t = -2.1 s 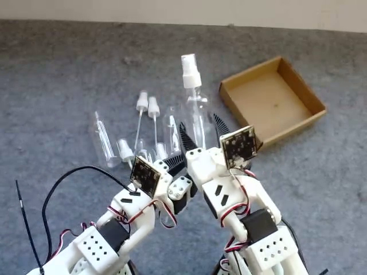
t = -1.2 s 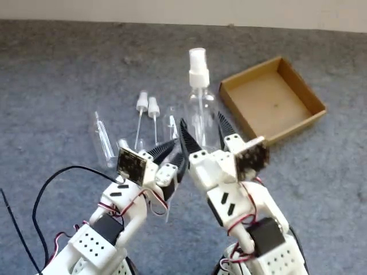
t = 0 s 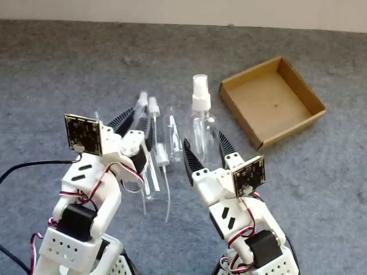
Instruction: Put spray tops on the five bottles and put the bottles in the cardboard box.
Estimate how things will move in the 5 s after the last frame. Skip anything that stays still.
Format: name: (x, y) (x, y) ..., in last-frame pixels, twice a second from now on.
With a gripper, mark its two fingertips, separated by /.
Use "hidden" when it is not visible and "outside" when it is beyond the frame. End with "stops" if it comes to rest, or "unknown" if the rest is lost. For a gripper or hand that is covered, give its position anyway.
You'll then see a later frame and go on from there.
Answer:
clear plastic bottle: (204, 140) (200, 143) (199, 147) (201, 150) (203, 153) (203, 155) (219, 141) (240, 123) (261, 105) (271, 80) (275, 64)
white spray top: (201, 101) (196, 104) (196, 117) (202, 131) (206, 137) (207, 146) (224, 130) (246, 107) (268, 85) (279, 59) (281, 41)
left gripper: (135, 107)/(149, 109) (162, 104)/(173, 108) (171, 109)/(180, 113) (175, 117)/(184, 120) (185, 121)/(193, 125) (186, 125)/(193, 129) (176, 130)/(183, 134) (165, 135)/(172, 139) (153, 140)/(161, 144) (151, 145)/(159, 149) (151, 148)/(159, 152)
right gripper: (185, 138)/(220, 131) (182, 140)/(216, 130) (179, 145)/(214, 133) (181, 148)/(216, 136) (184, 150)/(217, 137) (184, 148)/(210, 134) (201, 132)/(226, 122) (223, 113)/(250, 108) (245, 94)/(273, 94) (257, 76)/(284, 77) (261, 63)/(287, 65)

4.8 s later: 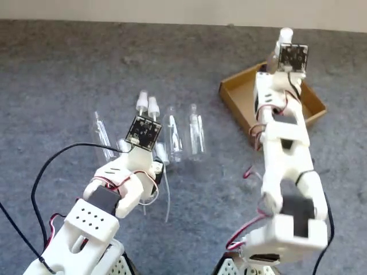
clear plastic bottle: (276, 64) (272, 63) (274, 66) (275, 68) (276, 69) (278, 70) (279, 72) hidden hidden hidden hidden
white spray top: (283, 43) (277, 38) (280, 44) (282, 44) (283, 45) (285, 46) (290, 50) (294, 49) hidden hidden hidden
right gripper: (263, 65)/(288, 66) (259, 61)/(284, 64) (261, 66)/(286, 69) (262, 68)/(287, 71) (263, 69)/(288, 72) (264, 70)/(290, 73) (264, 73)/(293, 77) (267, 70)/(298, 75) (272, 64)/(303, 70) (273, 62)/(304, 68) (275, 58)/(307, 64)

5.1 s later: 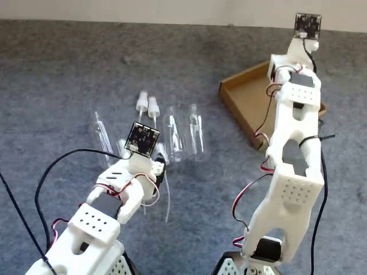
clear plastic bottle: (196, 134) (196, 134) (196, 134) (196, 134) (196, 134) (196, 134) (196, 134) (196, 134) (198, 134) (203, 130) (210, 124)
left gripper: (151, 150)/(161, 154) (151, 150)/(161, 154) (139, 147)/(149, 150) (119, 142)/(128, 144) (103, 138)/(112, 139) stops
right gripper: (276, 57)/(307, 63) (282, 46)/(314, 52) (268, 46)/(301, 50) (239, 53)/(273, 52) (213, 64)/(247, 59) (198, 91)/(231, 82) (187, 109)/(216, 102) (182, 118)/(210, 113) (183, 124)/(208, 119) (189, 122)/(211, 117) (203, 108)/(225, 104)

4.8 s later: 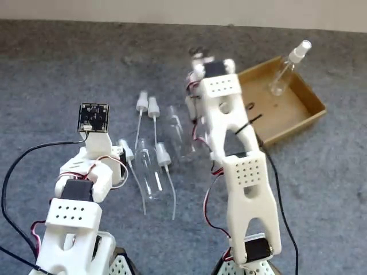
clear plastic bottle: (210, 124) hidden (240, 108) (240, 132) (236, 144) (234, 148) (233, 144) (232, 149) stops
left gripper: (103, 138)/(112, 139) (103, 138)/(112, 139) (102, 135)/(111, 136) (92, 123)/(101, 125) (99, 111)/(109, 113) (118, 108)/(128, 112) (130, 103)/(147, 108) (132, 104)/(149, 108) (134, 106)/(151, 110) stops
right gripper: (196, 116)/(217, 112) (213, 95)/(237, 92) (225, 100)/(256, 97) (223, 127)/(256, 124) (219, 140)/(250, 137) (216, 146)/(248, 142) (215, 137)/(247, 133) (214, 144)/(246, 140) stops

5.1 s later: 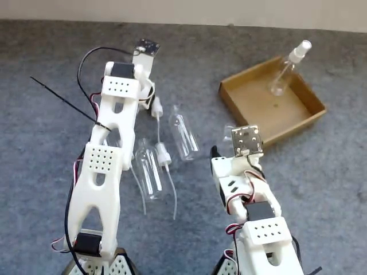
clear plastic bottle: (232, 150) (232, 150) (220, 152) (216, 147) (216, 141) (217, 144) (218, 144) (215, 144) (211, 144) (207, 144) (207, 144)
white spray top: (139, 111) hidden hidden (132, 74) (167, 66) (175, 86) (190, 84) (200, 80) (207, 77) (214, 74) (217, 85)
left gripper: (135, 106)/(149, 109) (132, 99)/(146, 103) (127, 78)/(141, 81) (131, 70)/(146, 75) (161, 61)/(182, 69) (165, 82)/(187, 93) (176, 79)/(203, 92) (184, 74)/(214, 87) (192, 71)/(223, 82) (199, 68)/(232, 77) (203, 78)/(233, 88)
right gripper: (214, 146)/(246, 142) (214, 146)/(246, 142) (202, 149)/(233, 141) (198, 140)/(228, 135) (198, 128)/(228, 123) (199, 133)/(229, 128) (200, 132)/(232, 128) (197, 134)/(229, 128) (192, 136)/(224, 129) (188, 139)/(220, 130) (188, 139)/(220, 131)

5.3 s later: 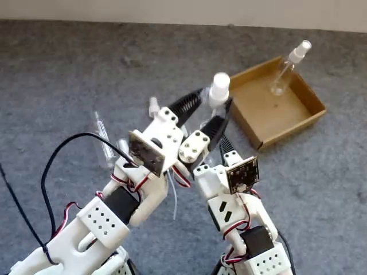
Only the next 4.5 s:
white spray top: (217, 95) (211, 108) (206, 114) (204, 117) (201, 119) (203, 123) (204, 125) stops
left gripper: (205, 88)/(232, 98) (199, 102)/(224, 112) (193, 109)/(218, 118) (191, 111)/(216, 121) (190, 110)/(216, 120) (183, 107)/(213, 121) (170, 110)/(198, 125) (156, 131)/(177, 138) (158, 162)/(173, 167) (180, 179)/(192, 187)

